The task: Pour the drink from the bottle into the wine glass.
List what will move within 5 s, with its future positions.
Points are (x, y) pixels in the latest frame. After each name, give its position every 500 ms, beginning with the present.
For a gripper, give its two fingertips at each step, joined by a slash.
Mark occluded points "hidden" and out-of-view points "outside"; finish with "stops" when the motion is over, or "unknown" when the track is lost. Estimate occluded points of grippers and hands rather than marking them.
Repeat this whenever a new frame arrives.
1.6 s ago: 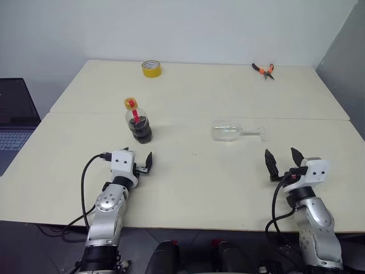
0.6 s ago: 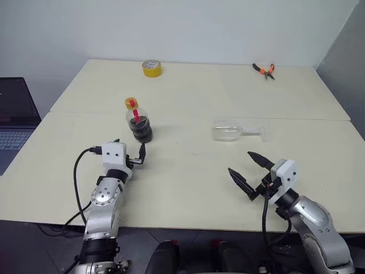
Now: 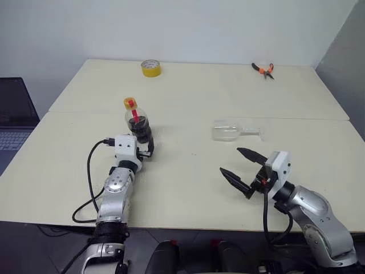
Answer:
plastic bottle of dark drink: (138, 122) (138, 122) (139, 121) (147, 124) (181, 137) (198, 146) stops
yellow bottle cap with red mark: (131, 103) (132, 103) (133, 102) (142, 105) (185, 122) (206, 132) (207, 132) (207, 133) stops
left gripper: (129, 134)/(152, 136) (130, 128)/(151, 131) (131, 123)/(150, 125) (140, 122)/(156, 125) (175, 135)/(189, 142) (191, 143)/(204, 152) stops
right gripper: (220, 167)/(237, 148) (218, 167)/(235, 148) (216, 167)/(233, 148) (214, 166)/(231, 147) (211, 162)/(229, 141) (196, 133)/(219, 119) (194, 132)/(217, 120) (198, 131)/(211, 124) (201, 135)/(208, 127) (204, 143)/(212, 129) (206, 147)/(218, 129)

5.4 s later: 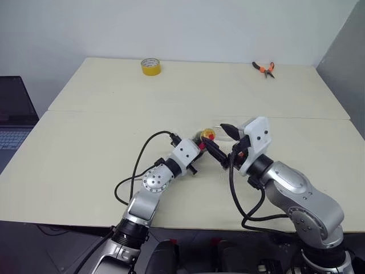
plastic bottle of dark drink: (199, 146) (202, 144) (204, 147) stops
left gripper: (193, 142)/(205, 152) (196, 141)/(207, 151) (197, 143)/(209, 154) stops
right gripper: (201, 136)/(220, 124) (203, 133)/(213, 126) (208, 141)/(214, 130) (217, 159)/(221, 138) (195, 135)/(215, 116) (202, 131)/(222, 115) (211, 134)/(230, 118) (208, 136)/(225, 118) (200, 128)/(219, 112) (207, 136)/(225, 119) (195, 130)/(214, 113)

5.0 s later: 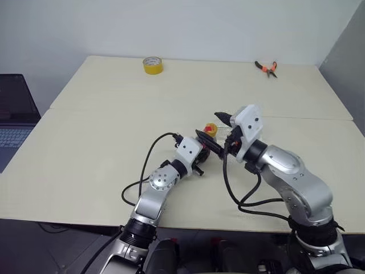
plastic bottle of dark drink: (205, 146) (206, 146) (206, 146) (206, 146) (206, 146) (206, 146) (206, 145) (206, 145) (196, 140) (171, 130) (146, 120)
yellow bottle cap with red mark: (210, 130) (213, 130) (212, 131) (212, 131) (211, 130) (213, 127) (235, 131) (278, 165) (283, 175) hidden hidden
left gripper: (197, 143)/(210, 152) (198, 143)/(211, 152) (198, 143)/(211, 152) (198, 143)/(211, 152) (198, 143)/(211, 152) (198, 143)/(211, 152) (199, 143)/(213, 152) (198, 142)/(212, 152) (188, 138)/(202, 146) (163, 129)/(178, 134) (138, 119)/(153, 122)
right gripper: (195, 130)/(214, 113) (204, 128)/(224, 113) (224, 141)/(242, 127) (209, 136)/(228, 122) (201, 131)/(218, 119) (205, 127)/(215, 120) (228, 129)/(238, 125) (271, 163)/(282, 160) (261, 169)/(274, 164) (228, 163)/(242, 150) (194, 157)/(210, 135)

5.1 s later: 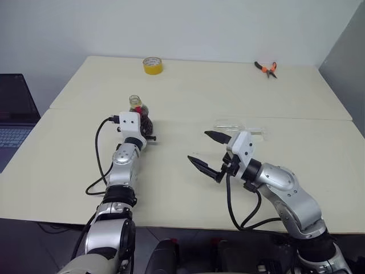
plastic bottle of dark drink: (141, 118) (139, 115) (139, 114) (139, 115) (138, 115) (137, 115) (135, 115) stops
clear wine glass: (236, 131) (236, 131) (236, 131) (236, 131) (236, 131) (236, 131) (233, 127) (220, 113) (211, 118) (203, 123) (203, 122)
left gripper: (133, 117)/(148, 119) (129, 116)/(148, 118) (126, 126)/(151, 128) (139, 140)/(162, 146) (169, 140)/(186, 155) (193, 141)/(205, 163) (191, 140)/(205, 162) (174, 138)/(189, 158) (167, 139)/(181, 160) (163, 141)/(176, 163) (168, 143)/(180, 165)
right gripper: (187, 156)/(204, 132) (186, 153)/(203, 130) (198, 153)/(216, 131) (221, 151)/(238, 132) (237, 143)/(248, 123) (250, 135)/(254, 117) (247, 130)/(249, 120) (230, 126)/(235, 122) (213, 132)/(219, 129) (199, 136)/(206, 134) (195, 139)/(208, 131)

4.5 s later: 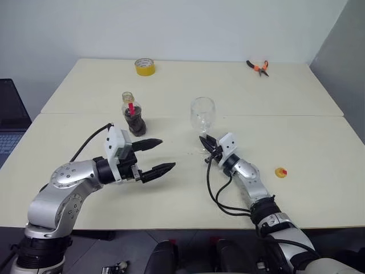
plastic bottle of dark drink: (133, 115) (133, 115) (134, 115) (134, 115) (135, 115) (135, 115) (136, 114) (137, 112) (158, 102) (183, 88) (185, 82)
left gripper: (163, 141)/(176, 163) (168, 143)/(180, 165) (168, 143)/(180, 164) (145, 139)/(164, 151) (123, 135)/(147, 139) (124, 123)/(147, 126) (126, 114)/(148, 117) (129, 112)/(144, 115) (150, 100)/(162, 106) (175, 85)/(183, 95) (179, 77)/(185, 89)
right gripper: (199, 136)/(206, 134) (195, 139)/(208, 131) (193, 144)/(211, 130) (201, 157)/(217, 136) (209, 170)/(223, 143) (206, 168)/(220, 140) (205, 166)/(219, 138) (203, 164)/(218, 136) (206, 153)/(225, 128) (209, 140)/(231, 117) (206, 138)/(229, 116)

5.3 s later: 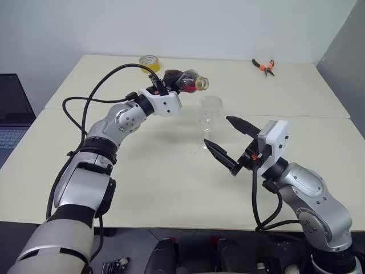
plastic bottle of dark drink: (184, 81) (186, 77) (186, 77) (186, 76) (186, 74) (185, 73) (185, 71) (185, 70) (185, 76) (178, 77) (150, 96)
left gripper: (179, 74)/(181, 87) (184, 71)/(184, 85) (185, 71)/(184, 85) (185, 70)/(184, 84) (185, 68)/(183, 82) (185, 66)/(183, 81) (185, 65)/(182, 79) (184, 64)/(182, 78) (184, 70)/(183, 83) (172, 74)/(179, 85) (141, 99)/(155, 105)
right gripper: (204, 139)/(226, 117) (203, 138)/(225, 116) (203, 137)/(225, 115) (202, 137)/(224, 115) (201, 137)/(223, 115) (200, 138)/(222, 115) (200, 137)/(222, 115) (200, 136)/(222, 115) (204, 132)/(227, 111) (201, 135)/(224, 114) (195, 152)/(213, 127)

